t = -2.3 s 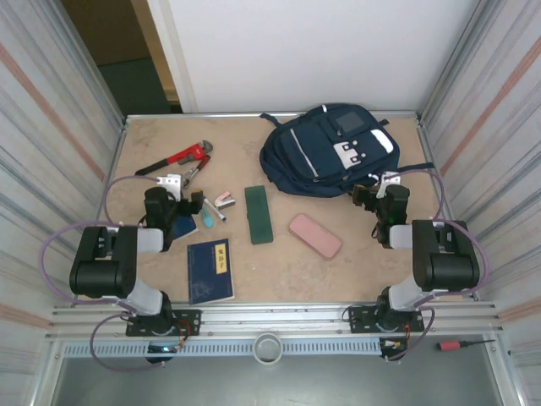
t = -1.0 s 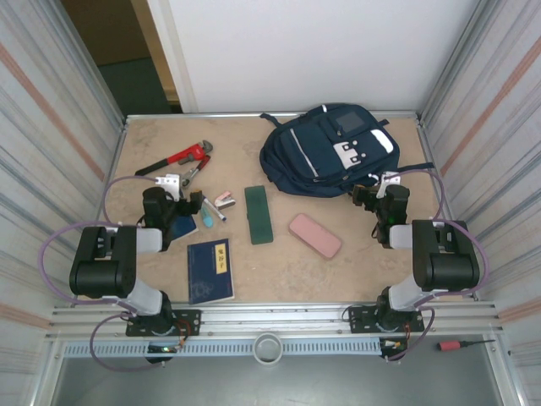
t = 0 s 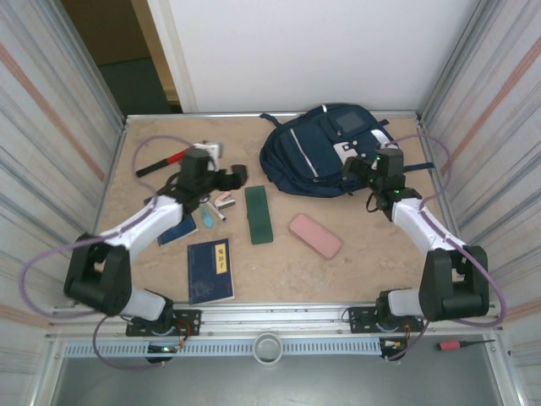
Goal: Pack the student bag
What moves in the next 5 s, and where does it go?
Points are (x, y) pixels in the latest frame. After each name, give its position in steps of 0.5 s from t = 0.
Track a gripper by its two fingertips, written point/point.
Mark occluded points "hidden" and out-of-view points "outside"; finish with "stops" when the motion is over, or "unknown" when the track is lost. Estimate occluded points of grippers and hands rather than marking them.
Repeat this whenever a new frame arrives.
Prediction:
navy backpack: (329, 151) (331, 151) (326, 147) (319, 146) (310, 147) stops
robot's left gripper: (216, 171)/(243, 171) (266, 173)/(287, 174) (279, 172)/(287, 172) (250, 164)/(265, 164) (279, 199)/(292, 209) (299, 186)/(307, 194) (304, 176)/(310, 181) (304, 176)/(304, 176) (296, 183)/(296, 183) (300, 178)/(306, 184) (303, 175)/(306, 179)
robot's right gripper: (352, 164)/(379, 173) (364, 178)/(377, 195) (360, 176)/(361, 178) (328, 171)/(328, 172) (317, 164)/(318, 164) (315, 162)/(316, 162) (315, 161)/(316, 161) (316, 161)/(316, 161) (319, 165)/(319, 166) (318, 163)/(318, 164) (315, 163)/(315, 163)

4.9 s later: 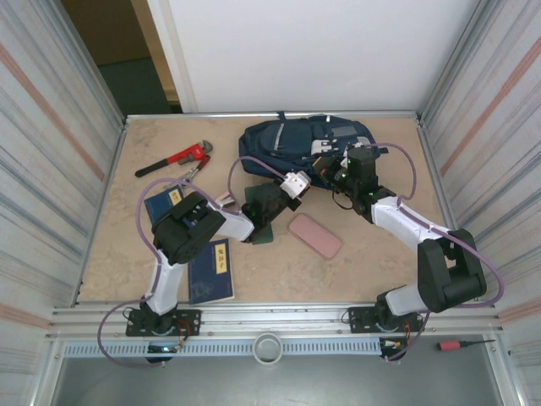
navy backpack: (307, 149) (307, 149) (306, 149) (307, 150) (312, 151) (317, 152) (320, 153) (322, 153) (325, 154) (334, 156) (343, 159)
robot's left gripper: (302, 175)/(307, 180) (301, 176)/(303, 178) (301, 176)/(303, 178) (299, 178)/(299, 178) (282, 178)/(282, 178) (273, 184)/(273, 185) (296, 197)/(297, 197) (297, 197)/(297, 198) (283, 191)/(283, 191) (281, 182)/(282, 182) (306, 199)/(306, 199)
robot's right gripper: (315, 163)/(315, 164) (314, 164)/(314, 164) (314, 164)/(314, 164) (314, 166)/(314, 166) (321, 168)/(321, 168) (334, 176)/(334, 176) (350, 178)/(357, 189) (319, 189)/(331, 203) (330, 187)/(331, 187) (348, 180)/(349, 181) (350, 188)/(360, 203)

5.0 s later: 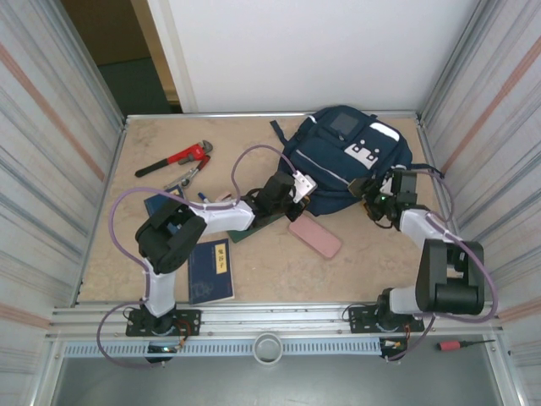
navy backpack: (343, 159) (344, 159) (345, 160) (343, 161) (339, 161) (332, 158) (327, 160) (328, 163) (327, 160) (326, 154) (323, 157)
robot's left gripper: (306, 198)/(306, 199) (303, 201)/(303, 201) (290, 193)/(290, 193) (301, 202)/(302, 203) (288, 195)/(288, 195) (285, 188)/(285, 188) (312, 202)/(312, 203) (312, 204)/(312, 205) (290, 195)/(290, 195) (269, 172)/(270, 173) (248, 171)/(261, 177)
robot's right gripper: (350, 188)/(360, 202) (340, 195)/(341, 196) (353, 192)/(355, 193) (339, 193)/(352, 206) (352, 198)/(352, 198) (353, 184)/(353, 185) (365, 177)/(375, 189) (334, 203)/(347, 217) (356, 199)/(356, 199) (348, 188)/(349, 188) (336, 196)/(336, 196)

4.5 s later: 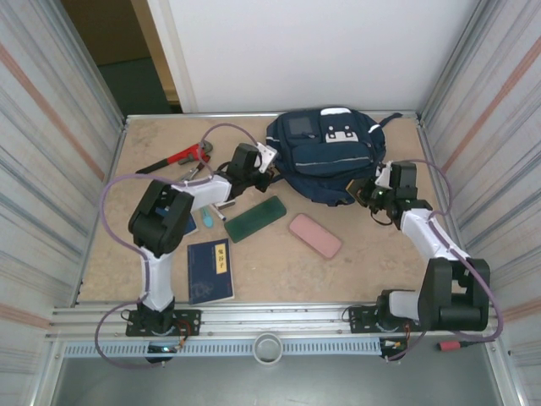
navy backpack: (326, 154) (323, 157) (323, 159) (324, 160) (325, 161) (325, 161) (319, 159) (306, 163) (297, 165) stops
robot's left gripper: (269, 172)/(269, 172) (247, 170)/(261, 177) (281, 165)/(296, 177) (289, 173)/(302, 178) (288, 175)/(305, 180) (295, 176)/(297, 176) (297, 151)/(298, 151) (277, 152)/(277, 152) (250, 161)/(260, 158) (192, 226)/(213, 221) (184, 268)/(203, 257)
robot's right gripper: (348, 187)/(349, 188) (335, 196)/(336, 197) (345, 192)/(358, 200) (352, 200)/(356, 203) (350, 201)/(352, 202) (348, 201)/(350, 202) (345, 196)/(353, 199) (333, 190)/(346, 191) (299, 202)/(313, 199) (231, 259)/(249, 254) (219, 264)/(235, 264)

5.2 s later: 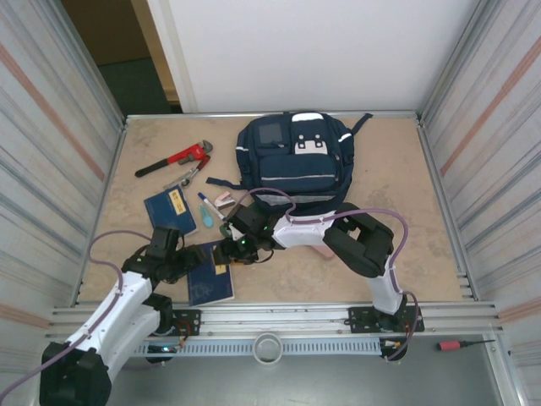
dark navy book with yellow label: (210, 273) (209, 271) (220, 232) (257, 185) (272, 173) (287, 164) (319, 161) (344, 166) (330, 174) (317, 182) (307, 180)
robot's left gripper: (185, 269)/(201, 259) (187, 268)/(199, 260) (191, 222)/(207, 213) (231, 198)/(243, 196) (262, 179)/(262, 179) (271, 165)/(272, 166) (269, 163)/(279, 172) (290, 192)/(292, 208) (295, 195)/(295, 195) (297, 150)/(297, 150) (299, 146)/(299, 147)
robot's right gripper: (216, 263)/(230, 263) (221, 260)/(222, 260) (233, 222)/(233, 222) (273, 178)/(274, 178) (297, 168)/(302, 171) (286, 172)/(290, 172) (339, 158)/(339, 159) (354, 172)/(355, 173) (350, 192)/(352, 193) (324, 206)/(325, 207) (314, 177)/(315, 179)

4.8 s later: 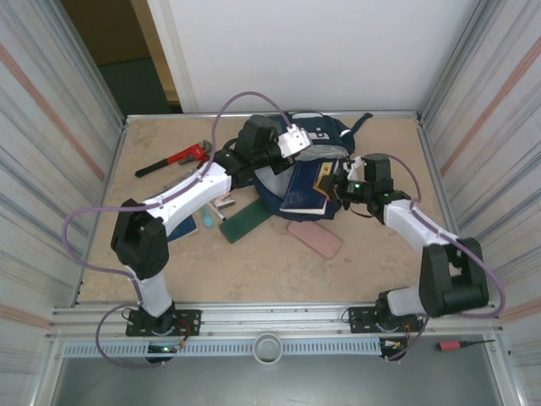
dark navy book with yellow label: (309, 186) (305, 170) (301, 154) hidden hidden hidden hidden hidden hidden hidden hidden
blue book with yellow label: (171, 216) (171, 216) (171, 216) (171, 216) (171, 216) (176, 220) (196, 238) (199, 240) (199, 240) (202, 232) (209, 214)
teal highlighter: (206, 217) (206, 217) (206, 217) (206, 217) (206, 217) (208, 216) (214, 216) (214, 217) (212, 211) (209, 204) hidden
robot's left gripper: (298, 147)/(299, 148) (301, 147)/(302, 148) (301, 146)/(301, 147) (304, 144)/(310, 153) (193, 183)/(212, 180) (180, 219)/(196, 210) (197, 240)/(214, 232) (163, 235)/(178, 221) (170, 238)/(186, 225) (176, 239)/(187, 230) (173, 241)/(183, 231)
robot's right gripper: (315, 186)/(316, 187) (314, 161)/(315, 163) (305, 152)/(308, 164) (338, 158)/(346, 168) (308, 182)/(325, 182) (297, 194)/(314, 193) (291, 196)/(308, 195) (232, 241)/(245, 234) (218, 246)/(231, 240) (211, 238)/(222, 236) (213, 235)/(213, 235)

